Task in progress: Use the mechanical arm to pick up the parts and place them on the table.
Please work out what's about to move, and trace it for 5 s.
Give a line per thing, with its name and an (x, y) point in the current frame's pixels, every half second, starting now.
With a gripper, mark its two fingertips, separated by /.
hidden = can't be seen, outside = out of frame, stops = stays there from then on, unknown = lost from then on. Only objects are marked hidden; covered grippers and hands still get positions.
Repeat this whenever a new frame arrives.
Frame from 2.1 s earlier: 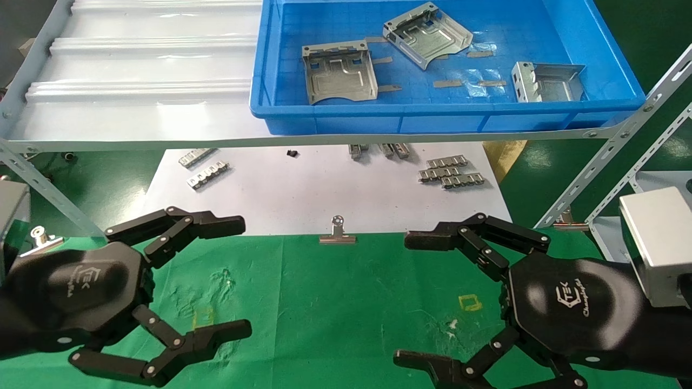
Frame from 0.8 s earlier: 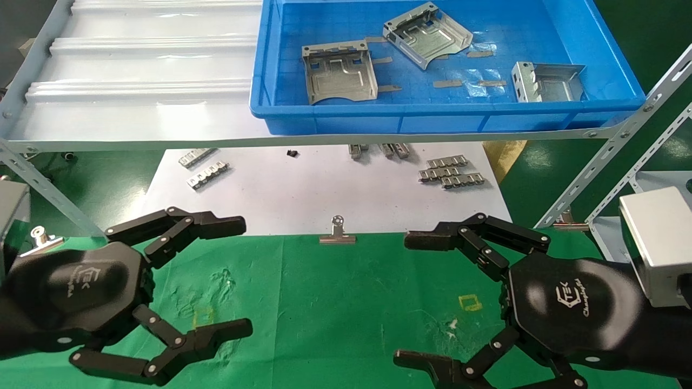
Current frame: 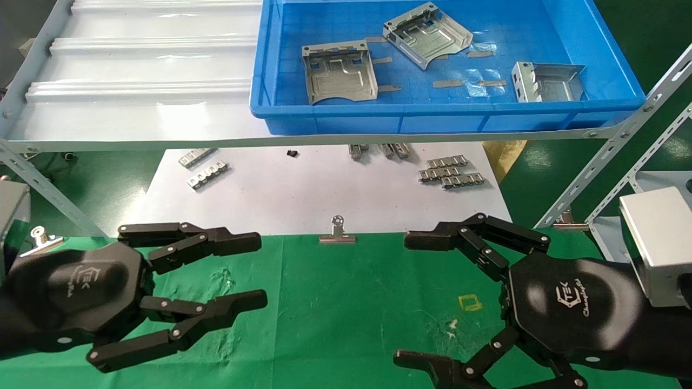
stamped metal bracket: (428, 36) (428, 36) (428, 36) (428, 36) (428, 35) (427, 35) (426, 35) (432, 32) hidden (414, 17) (436, 162)
robot's left gripper: (264, 313)/(264, 251) (270, 291)/(270, 269) (271, 282)/(271, 277) (271, 282)/(271, 277) (271, 283)/(271, 276) (269, 297)/(269, 263) (260, 320)/(261, 246) (253, 333)/(254, 238) stops
robot's right gripper: (408, 370)/(410, 272) (408, 370)/(410, 272) (403, 267)/(416, 188) (393, 28)/outside (390, 63)/(424, 34) (392, 66)/(422, 45) (392, 64)/(411, 51) (402, 56)/(407, 53) (392, 26)/(393, 25) (401, 75)/(402, 73) (440, 215)/(439, 211)

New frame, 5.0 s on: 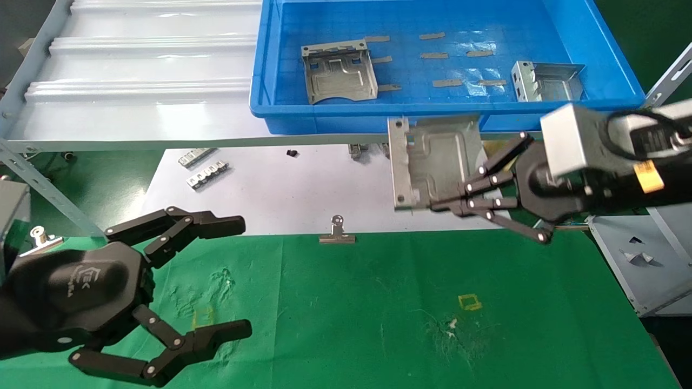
stamped metal bracket: (436, 162) (440, 274) (467, 291) (473, 300) stops
robot's right gripper: (440, 215)/(439, 211) (457, 314)/(456, 311) (480, 335)/(479, 333) (485, 340)/(485, 337) (489, 328)/(487, 322) (475, 317)/(472, 294) (481, 327)/(474, 285) (486, 333)/(476, 283) (487, 333)/(477, 283) (486, 334)/(476, 283) (451, 333)/(445, 281)

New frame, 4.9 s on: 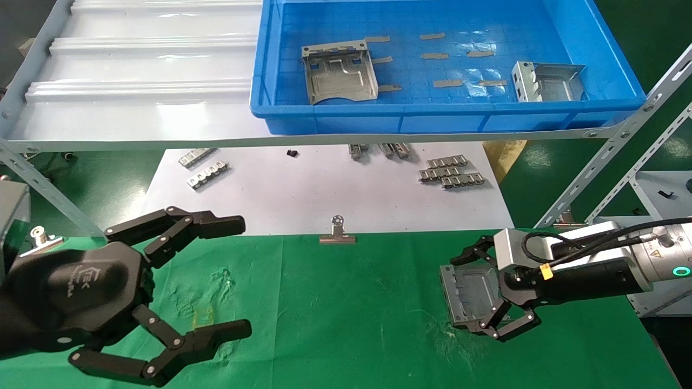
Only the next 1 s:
robot's right gripper: (460, 333)/(453, 282) (420, 329)/(420, 274) (402, 325)/(406, 263)

